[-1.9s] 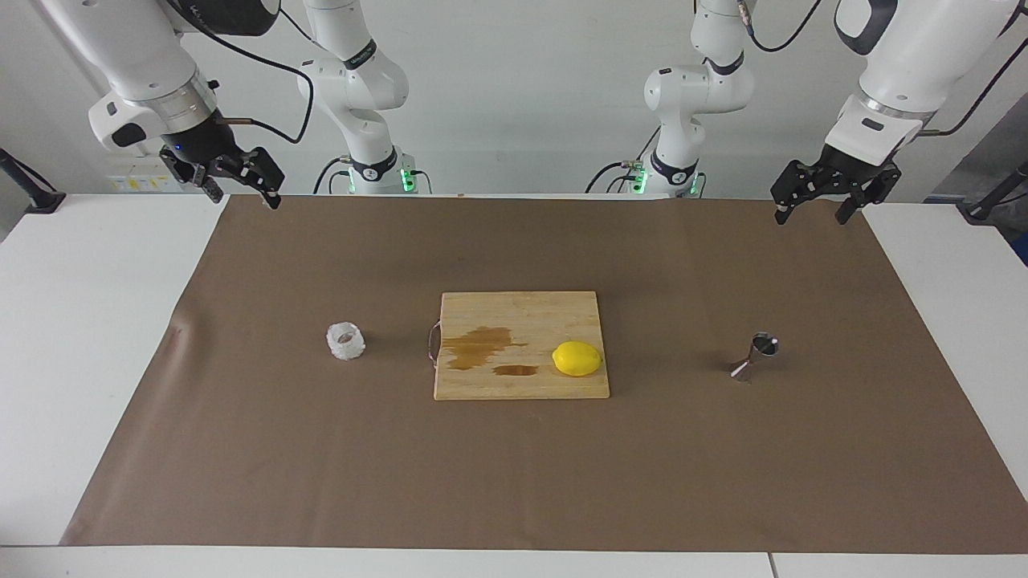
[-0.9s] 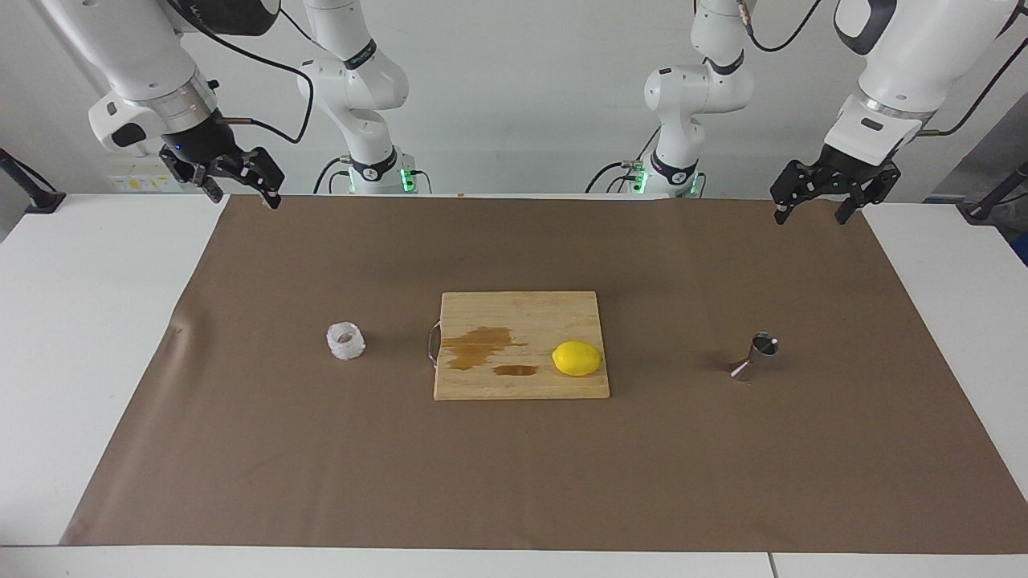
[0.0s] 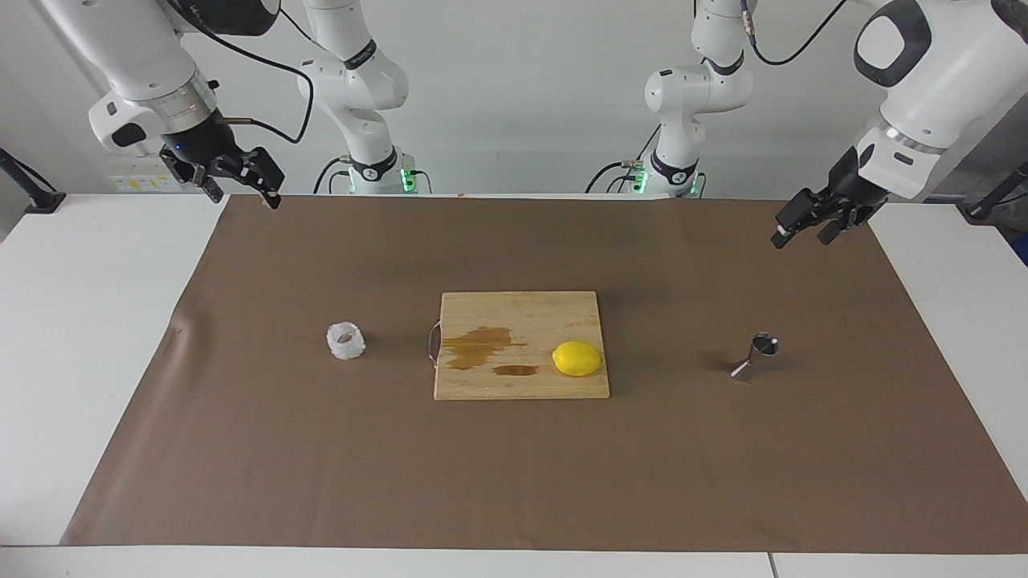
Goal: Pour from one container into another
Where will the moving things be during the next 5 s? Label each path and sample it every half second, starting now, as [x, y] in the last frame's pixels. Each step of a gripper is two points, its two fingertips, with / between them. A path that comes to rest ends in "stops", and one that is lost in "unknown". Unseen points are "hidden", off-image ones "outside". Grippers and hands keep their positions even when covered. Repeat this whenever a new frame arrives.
robot's left gripper: [780, 257]/[820, 251] [797, 298]/[801, 271] [814, 331]/[788, 295] [814, 354]/[783, 315] [791, 356]/[760, 317] [778, 357]/[748, 319] [778, 357]/[746, 321] [778, 359]/[745, 323] [777, 364]/[743, 328] [779, 364]/[744, 329] [768, 360]/[748, 340]

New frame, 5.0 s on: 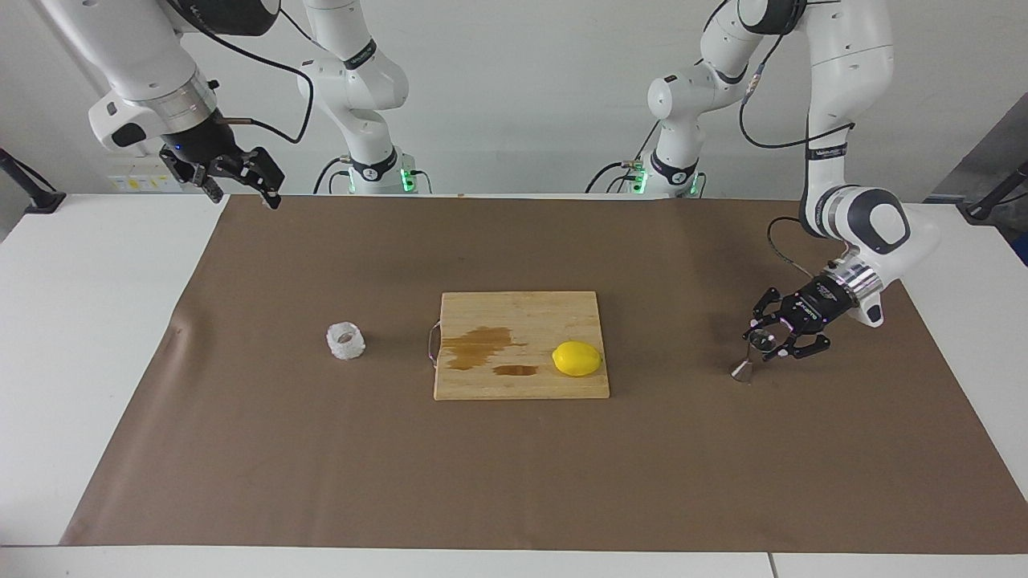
metal jigger: [755, 356] [755, 356] [751, 351] [664, 321] [577, 316] [518, 314] [488, 319] stops
robot's left gripper: [768, 361]/[748, 339] [768, 359]/[749, 340] [744, 346]/[727, 325] [670, 322]/[656, 299] [583, 324]/[569, 301] [523, 316]/[509, 295] [493, 327]/[480, 306] [485, 331]/[474, 311] stops

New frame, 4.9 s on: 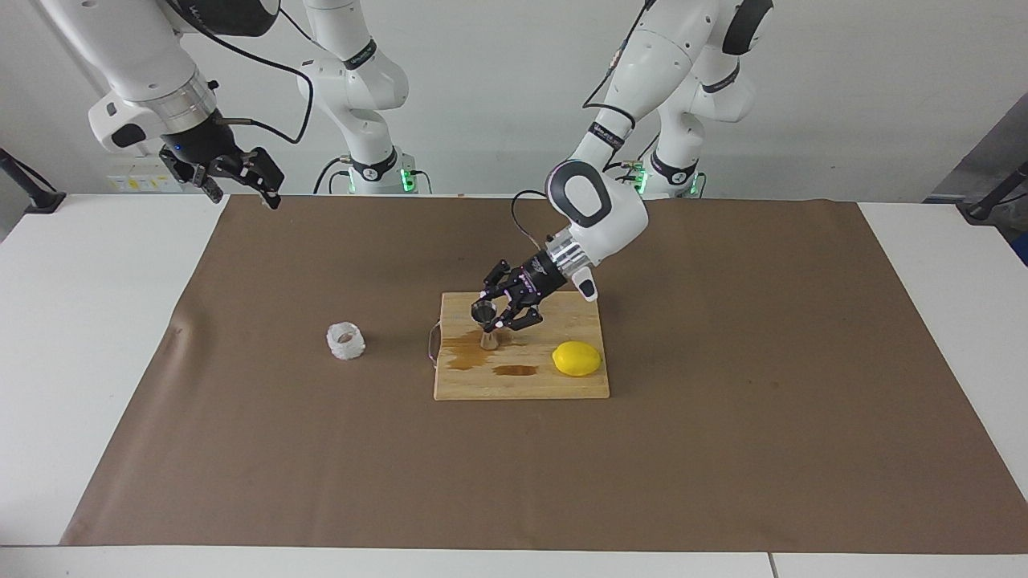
robot's left gripper: [485, 332]/[474, 312] [494, 337]/[474, 301] [502, 341]/[482, 306] [506, 329]/[489, 297] [519, 322]/[507, 293] [546, 317]/[541, 288] [580, 309]/[585, 282] [630, 305]/[645, 280] [707, 297]/[730, 277] [757, 287]/[793, 275] [783, 245]/[832, 241]
robot's right gripper: [221, 198]/[274, 204] [224, 200]/[277, 206] [216, 232]/[274, 223] [232, 259]/[278, 228] [259, 290]/[289, 249] [300, 334]/[316, 291] [331, 357]/[342, 317] [345, 362]/[355, 323] [347, 365]/[356, 326] [356, 363]/[363, 331] [358, 360]/[363, 339]

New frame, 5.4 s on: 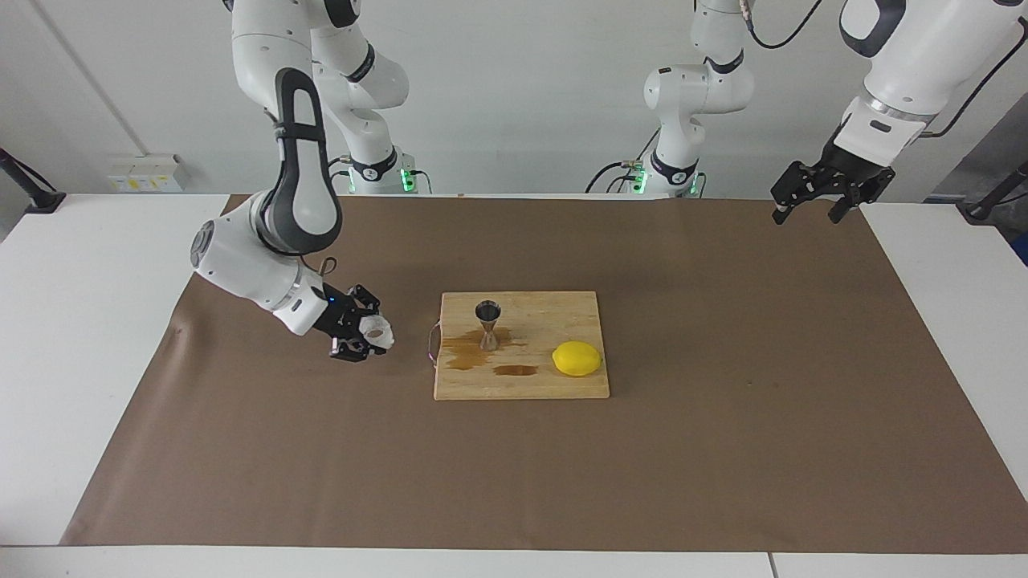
small clear cup: [376, 332] [439, 307] [455, 305] stops
robot's right gripper: [387, 351]/[392, 330] [440, 330]/[444, 308] [450, 330]/[455, 309] [459, 327]/[461, 308] stops

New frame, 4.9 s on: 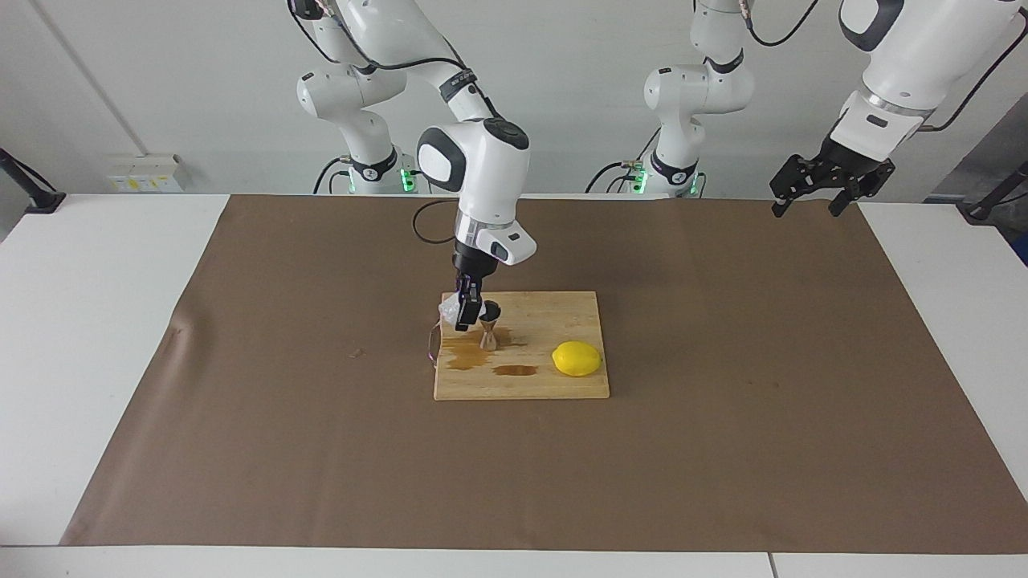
small clear cup: [459, 310] [455, 308] [464, 306] [398, 323] [356, 327] [349, 332] [350, 338] stops
robot's right gripper: [461, 331]/[459, 314] [454, 330]/[457, 313] [461, 327]/[467, 309] [400, 348]/[408, 327] [360, 349]/[367, 329] [354, 353]/[361, 335] [358, 359]/[365, 341] [352, 365]/[363, 337] [357, 358]/[371, 322] [340, 333]/[362, 295] [303, 300]/[342, 268]

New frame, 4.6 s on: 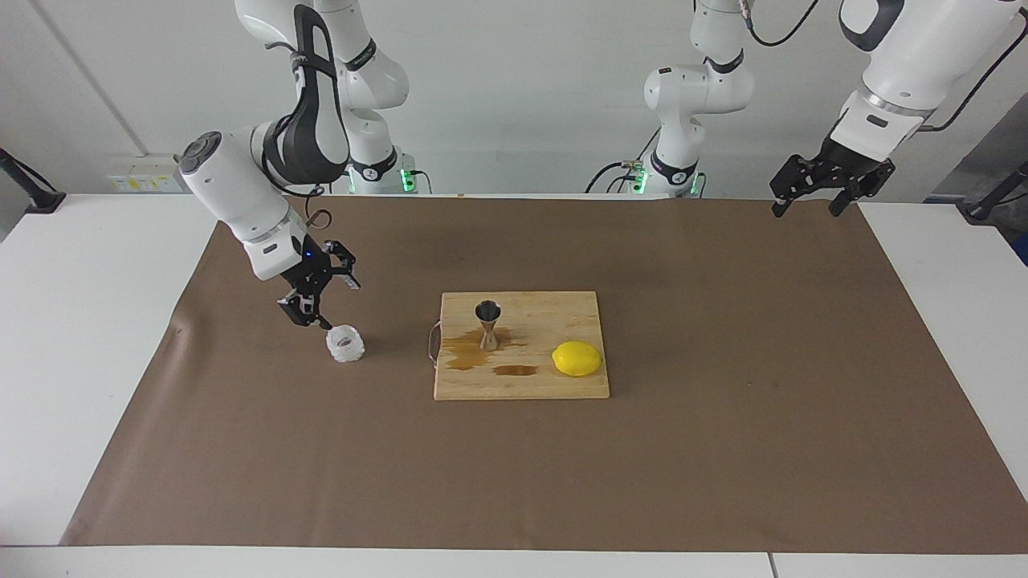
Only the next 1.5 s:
robot's right gripper: [330, 327]/[356, 290] [295, 288]/[338, 259] [273, 232]/[326, 224] [235, 206]/[288, 206]

